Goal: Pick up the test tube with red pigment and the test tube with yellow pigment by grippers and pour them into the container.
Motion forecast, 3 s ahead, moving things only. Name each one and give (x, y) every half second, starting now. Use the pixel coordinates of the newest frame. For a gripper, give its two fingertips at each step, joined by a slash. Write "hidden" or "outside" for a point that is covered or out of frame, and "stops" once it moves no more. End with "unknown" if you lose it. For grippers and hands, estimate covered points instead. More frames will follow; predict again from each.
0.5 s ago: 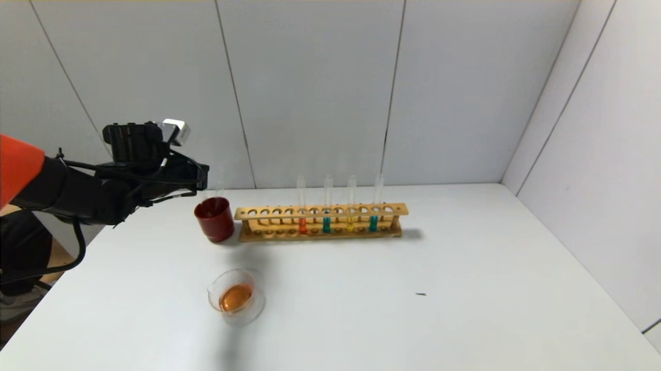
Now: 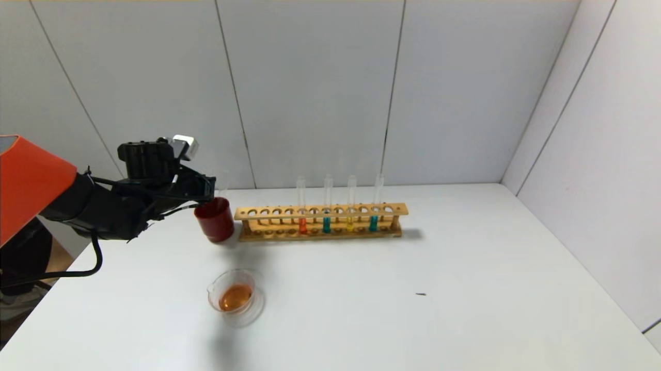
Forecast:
robot's left gripper: (207, 179)/(215, 180) (195, 175)/(225, 180) (168, 141)/(212, 150) (66, 138)/(135, 154) outside outside outside

